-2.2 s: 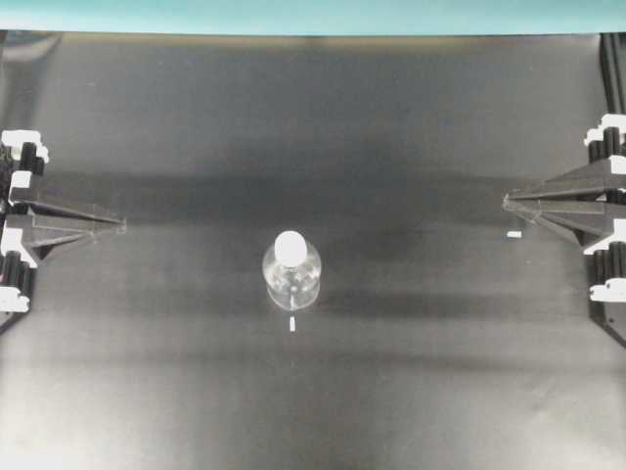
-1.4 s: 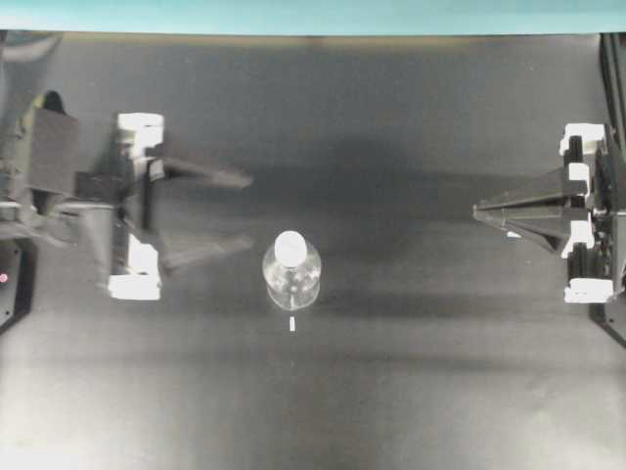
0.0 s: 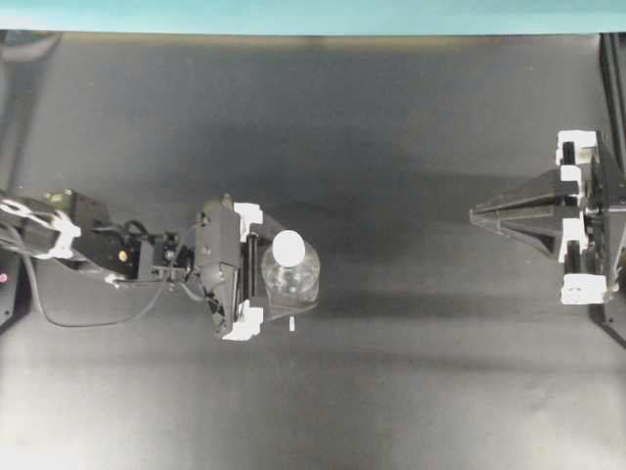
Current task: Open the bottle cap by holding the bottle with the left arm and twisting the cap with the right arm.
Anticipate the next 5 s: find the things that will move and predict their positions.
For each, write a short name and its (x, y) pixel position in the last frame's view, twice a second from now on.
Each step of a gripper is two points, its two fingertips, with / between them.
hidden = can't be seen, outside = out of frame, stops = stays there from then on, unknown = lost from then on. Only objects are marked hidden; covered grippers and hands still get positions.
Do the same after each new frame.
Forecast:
robot's left gripper: (332, 241)/(330, 304) (327, 252)/(327, 302) (323, 260)/(322, 309) (322, 260)/(321, 310) (321, 262)/(320, 311) stops
robot's right gripper: (481, 219)/(481, 211) (480, 224)/(480, 216) (421, 274)/(423, 207) (316, 274)/(324, 202) (261, 254)/(301, 197) (265, 253)/(314, 209) (271, 259)/(314, 222) (281, 258)/(308, 234) (296, 265)/(301, 229) (312, 267)/(298, 233) (304, 273)/(289, 224)

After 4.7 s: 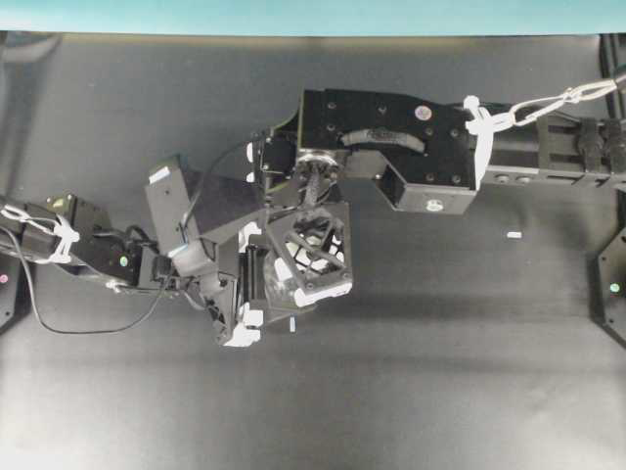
robot's right gripper: (305, 267)/(293, 232) (297, 281)/(278, 209) (279, 256)/(329, 198) (274, 272)/(327, 223) (288, 263)/(314, 240) (297, 268)/(309, 235) (307, 271)/(296, 237) (305, 266)/(281, 238) (307, 265)/(275, 246) (306, 266)/(274, 247) (320, 275)/(262, 242)

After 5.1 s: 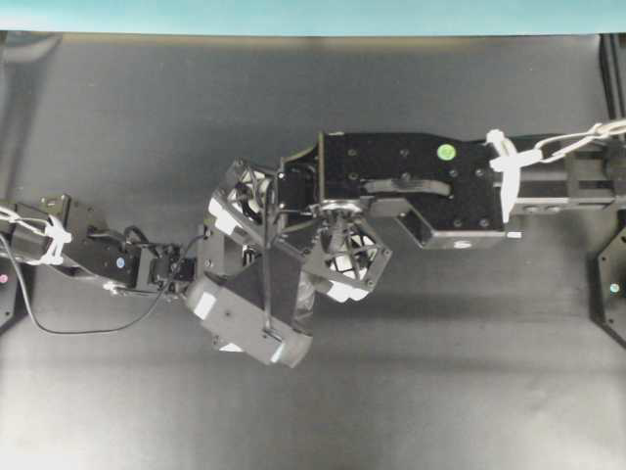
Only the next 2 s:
robot's right gripper: (320, 277)/(256, 239) (308, 272)/(256, 217) (278, 298)/(256, 225) (272, 291)/(270, 218) (323, 278)/(329, 209)

